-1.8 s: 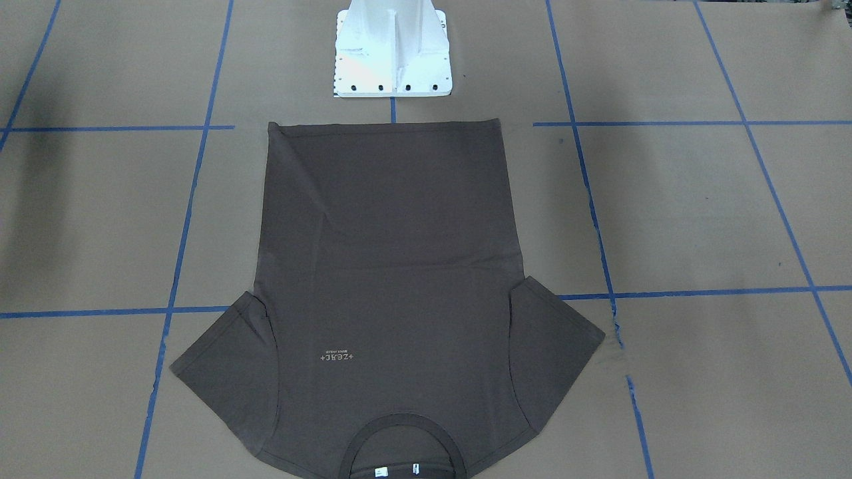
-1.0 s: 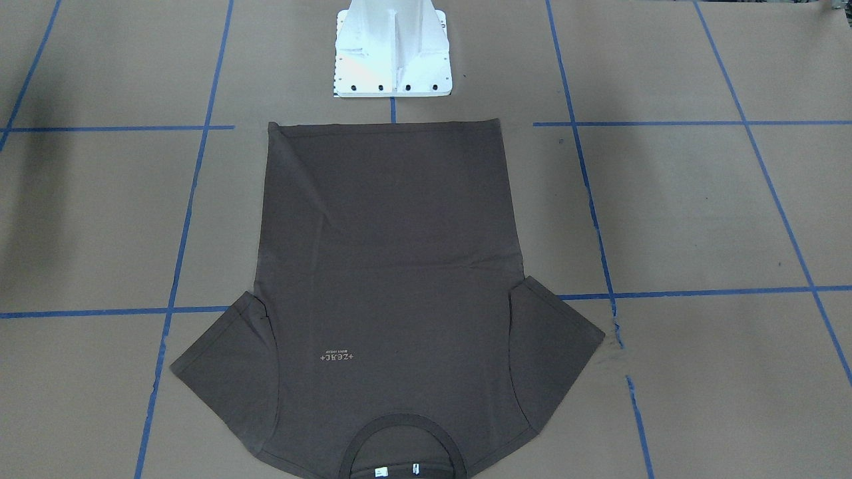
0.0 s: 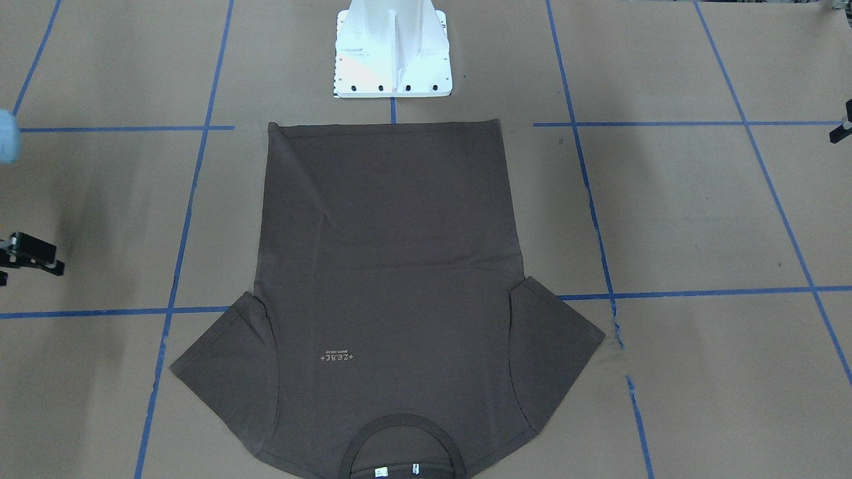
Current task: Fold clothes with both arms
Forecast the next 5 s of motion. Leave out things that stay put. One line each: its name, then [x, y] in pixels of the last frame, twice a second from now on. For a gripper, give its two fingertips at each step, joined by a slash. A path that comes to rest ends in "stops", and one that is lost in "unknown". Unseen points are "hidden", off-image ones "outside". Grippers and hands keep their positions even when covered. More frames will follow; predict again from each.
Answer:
robot's right gripper: [60, 269]/[7, 279] [145, 342]/[97, 340] [182, 361]/[139, 358] [190, 363]/[154, 360] [192, 372]/[162, 369] [186, 371]/[164, 369] [180, 371]/[180, 371] [233, 371]/[232, 371] [283, 377]/[282, 377] [292, 381]/[291, 381] [300, 384]/[286, 380]

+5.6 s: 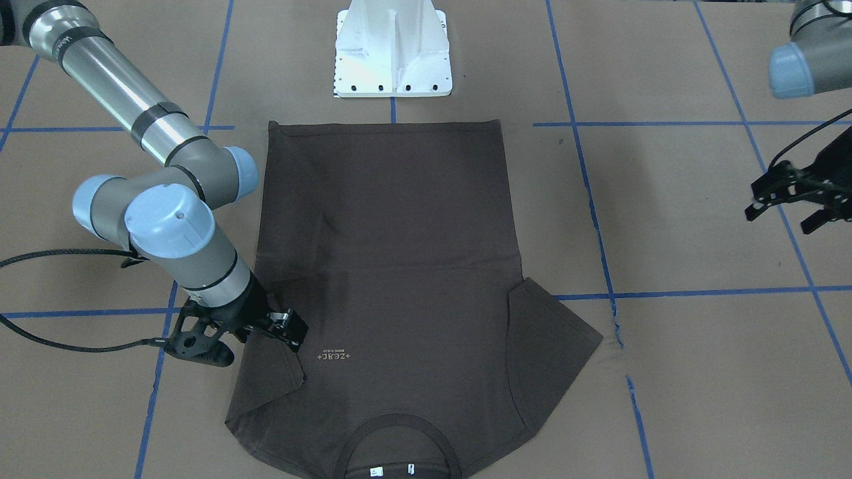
robot's left gripper: [798, 229]/[746, 217] [691, 295]/[641, 292] [646, 338]/[604, 339] [618, 340]/[584, 342] [610, 344]/[581, 345] [608, 342]/[582, 344] [602, 342]/[587, 343] [595, 343]/[592, 343] [579, 343]/[578, 343] [529, 342]/[528, 342] [500, 345]/[499, 346]
robot's right gripper: [298, 349]/[250, 341] [262, 308]/[217, 303] [243, 301]/[198, 296] [238, 295]/[193, 291] stops

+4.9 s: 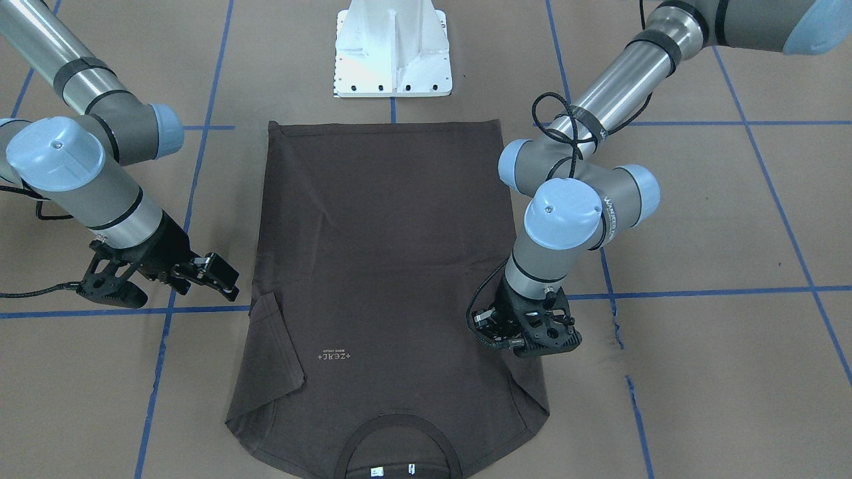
robot's left gripper: [501, 345]/[500, 345] [498, 349]/[497, 349] [501, 354]/[500, 354] [511, 354]/[495, 356] [533, 297]/[504, 296] [540, 240]/[512, 236] [541, 237]/[511, 233] [541, 238]/[511, 234] [543, 238]/[513, 234] [544, 238]/[514, 234] [537, 229]/[506, 225]
robot's right gripper: [234, 297]/[190, 292] [235, 299]/[190, 293] [236, 300]/[191, 294] [237, 299]/[193, 293] [264, 256]/[223, 246] [289, 157]/[256, 144] [282, 134]/[256, 121] [282, 133]/[257, 121] [281, 134]/[260, 123] [275, 131]/[271, 129] [275, 126]/[275, 126]

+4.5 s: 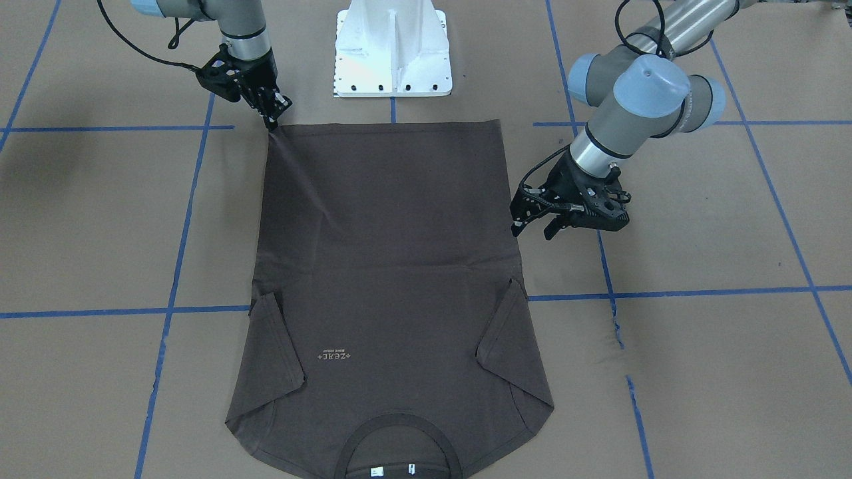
dark brown T-shirt: [389, 310] [389, 310] [389, 310] [389, 310] [389, 310] [389, 310] [389, 310] [389, 310] [387, 304] [385, 293] [383, 286]
robot's left gripper: [544, 238]/[514, 234] [536, 228]/[505, 224] [518, 178]/[489, 176] [515, 143]/[488, 144] [502, 125]/[477, 127] [501, 124]/[477, 126] [503, 124]/[481, 127] [496, 125]/[487, 126] [493, 118]/[492, 118] [496, 102]/[495, 102] [494, 93]/[494, 93]
robot's right gripper: [275, 131]/[271, 129] [275, 126]/[275, 126] [274, 123]/[274, 123] [274, 123]/[274, 123] [274, 123]/[273, 123] [274, 124]/[273, 123] [274, 124]/[273, 123] [274, 124]/[273, 124] [270, 123]/[269, 123] [255, 120]/[254, 120] [260, 97]/[259, 97]

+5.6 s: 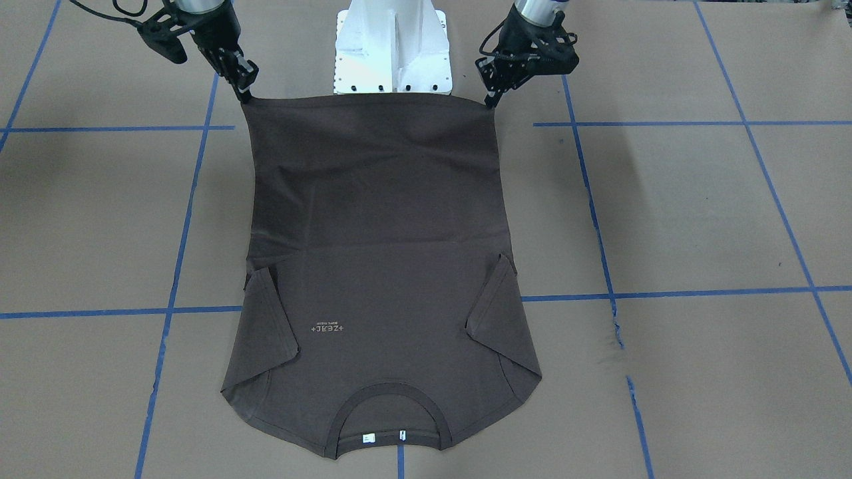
dark brown T-shirt: [379, 278] [381, 312] [381, 324] [382, 334] stops
robot's left gripper: [487, 112]/[487, 112] [503, 216]/[503, 216] [523, 304]/[523, 304] [532, 327]/[531, 328] [537, 338]/[536, 338] [536, 343]/[535, 343] [534, 350]/[532, 350] [535, 351]/[528, 352] [541, 348]/[533, 350] stops
robot's right gripper: [247, 104]/[246, 104] [236, 195]/[235, 195] [215, 285]/[215, 284] [231, 334]/[230, 333] [229, 363]/[228, 363] [234, 377]/[234, 376] [232, 373]/[228, 369] [241, 335]/[225, 321] [258, 258]/[243, 244] [262, 255]/[246, 239] [265, 257]/[249, 240]

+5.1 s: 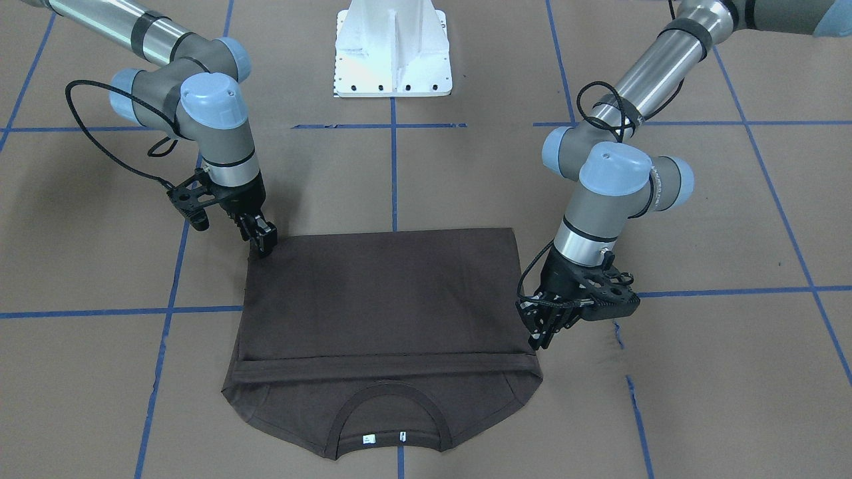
dark brown T-shirt: [382, 338] [383, 331] [385, 325] [367, 277] [344, 220] [324, 166] stops
robot's left gripper: [541, 347]/[533, 348] [541, 346]/[533, 348] [537, 344]/[529, 345] [530, 327]/[522, 328] [500, 263]/[482, 261] [483, 204]/[453, 206] [479, 177]/[454, 181] [474, 169]/[453, 173] [471, 168]/[452, 171] [462, 170]/[462, 171] [462, 161]/[462, 161]
robot's right gripper: [266, 256]/[249, 240] [261, 250]/[257, 247] [269, 230]/[268, 230] [284, 105]/[283, 104] [291, 37]/[290, 36] [294, 73]/[269, 56] [286, 121]/[253, 100] [294, 130]/[261, 110] stops

